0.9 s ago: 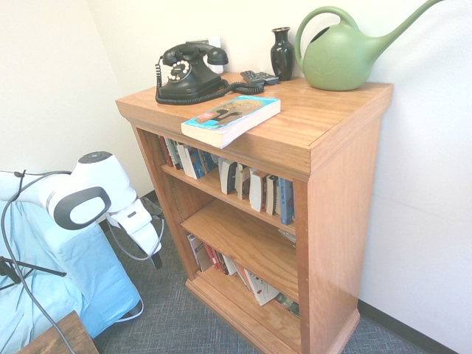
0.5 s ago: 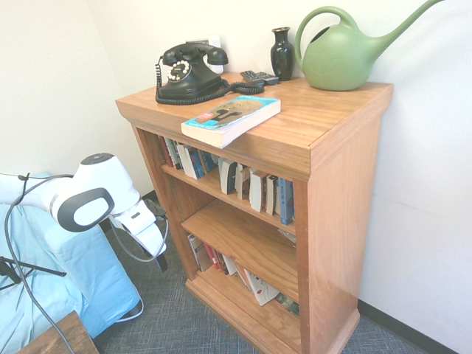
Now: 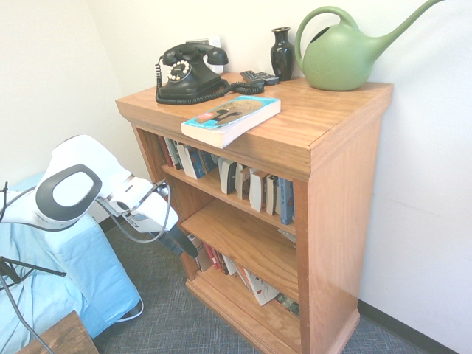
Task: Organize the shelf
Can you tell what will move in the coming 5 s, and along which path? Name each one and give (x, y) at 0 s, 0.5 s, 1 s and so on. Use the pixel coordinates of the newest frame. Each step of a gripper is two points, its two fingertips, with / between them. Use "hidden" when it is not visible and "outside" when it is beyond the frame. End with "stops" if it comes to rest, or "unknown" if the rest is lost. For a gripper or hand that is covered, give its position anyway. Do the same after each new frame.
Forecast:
blue and gold paperback book: (232, 119) (232, 119) (232, 119) (232, 119) (232, 119) (232, 119) (232, 119) (232, 118) (232, 111) (228, 110) (200, 139)
gripper: (194, 247)/(181, 247) (190, 172)/(188, 196) (187, 134)/(189, 166) (192, 116)/(195, 149) (206, 110)/(208, 142) (215, 114)/(216, 146) (216, 113)/(218, 141) (220, 120)/(220, 133) (221, 122)/(221, 127) (211, 113)/(212, 119) (177, 148)/(178, 153)

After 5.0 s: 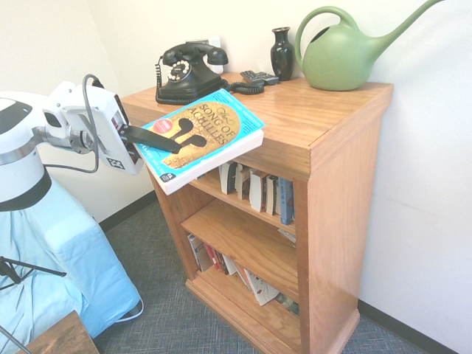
blue and gold paperback book: (200, 139) (187, 166) (174, 192) (171, 193) (167, 192) (174, 181) (181, 176) (190, 169) (195, 165) stops
gripper: (177, 148)/(178, 153) (157, 187)/(158, 189) (157, 204)/(156, 205) (160, 203)/(159, 203) (156, 201)/(155, 201) (164, 190)/(162, 190) (171, 182)/(169, 182) (184, 176)/(182, 176) (190, 169)/(188, 169) (195, 163)/(193, 164) (195, 163)/(193, 164)

